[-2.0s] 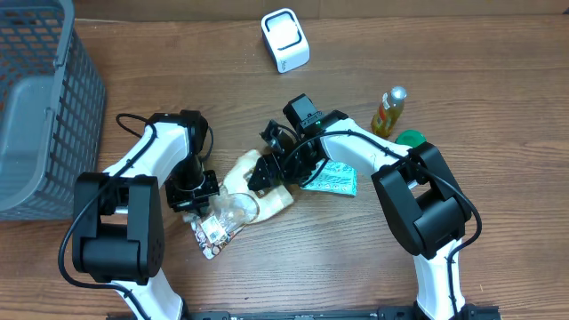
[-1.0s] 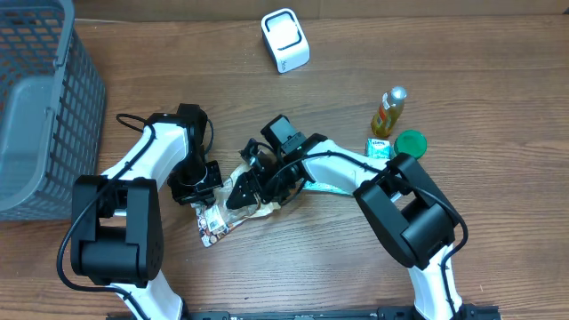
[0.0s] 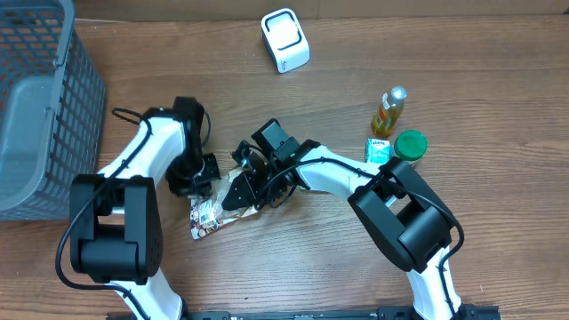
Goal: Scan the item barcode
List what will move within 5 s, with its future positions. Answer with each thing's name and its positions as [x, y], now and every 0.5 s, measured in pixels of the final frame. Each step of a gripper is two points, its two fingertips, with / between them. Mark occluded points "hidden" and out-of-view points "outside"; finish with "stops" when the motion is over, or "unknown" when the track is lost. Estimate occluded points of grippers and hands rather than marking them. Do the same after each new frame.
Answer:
beige and clear snack pouch: [229, 201] [223, 182] [223, 137] [230, 62] [242, 30] [258, 28] [273, 25] [272, 27] [275, 23] [291, 81] [307, 138]
robot's left gripper: [205, 194]/[206, 194] [167, 128]/[185, 119] [140, 131]/[180, 111] stops
robot's right gripper: [226, 208]/[237, 207] [224, 192]/[233, 186] [224, 169]/[233, 159] [239, 93]/[247, 78] [273, 19]/[282, 4] [286, 26]/[292, 14] [287, 45]/[291, 33] [287, 53]/[291, 41] [288, 50]/[293, 39] [286, 59]/[296, 50] [292, 162]/[303, 160]

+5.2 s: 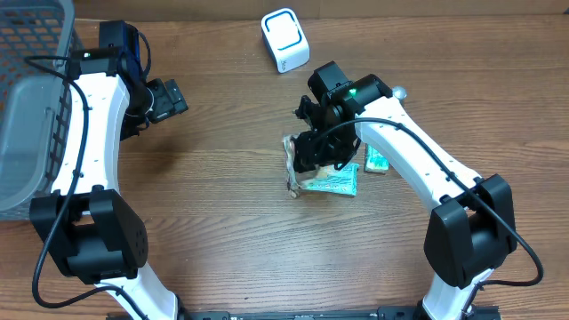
beige and clear snack pouch: [313, 161] [310, 156] [307, 151] stops
robot's left gripper: [140, 131]/[180, 111] [140, 131]/[180, 111] [140, 131]/[180, 111] [140, 131]/[180, 111] [139, 131]/[180, 111] [146, 128]/[187, 109] [133, 110]/[181, 89] [134, 117]/[182, 97] [150, 157]/[194, 138] [166, 184]/[204, 168] [169, 195]/[206, 183]
robot's right gripper: [296, 168]/[319, 164] [310, 150]/[351, 144] [312, 116]/[355, 113] [308, 104]/[350, 103] stops

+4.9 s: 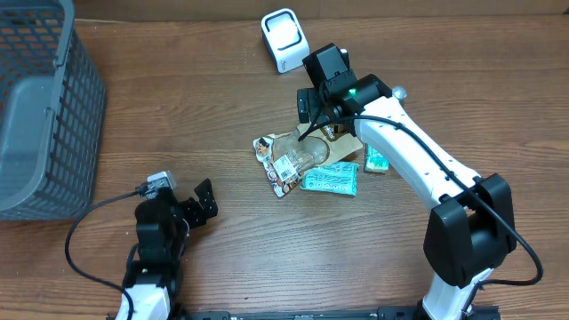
robot's left gripper: [170, 195]/[207, 183] [168, 198]/[205, 187] [168, 207]/[205, 196] [162, 195]/[204, 190] [156, 188]/[200, 186] stops

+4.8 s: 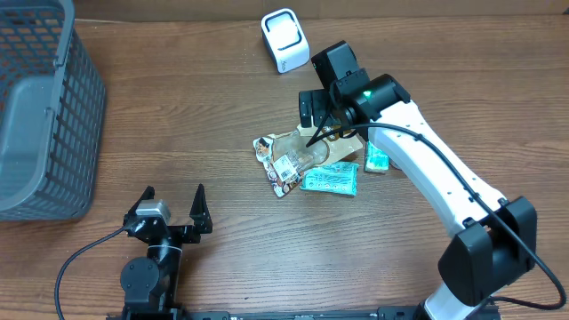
robot's right gripper: [307, 109]/[351, 107] [305, 106]/[349, 105] [358, 87]/[411, 91] [433, 112]/[493, 125] [451, 183]/[505, 195] [453, 207]/[503, 217] [449, 182]/[497, 184] [439, 187]/[502, 169] [406, 176]/[454, 166] [397, 183]/[443, 174] [397, 183]/[443, 174]

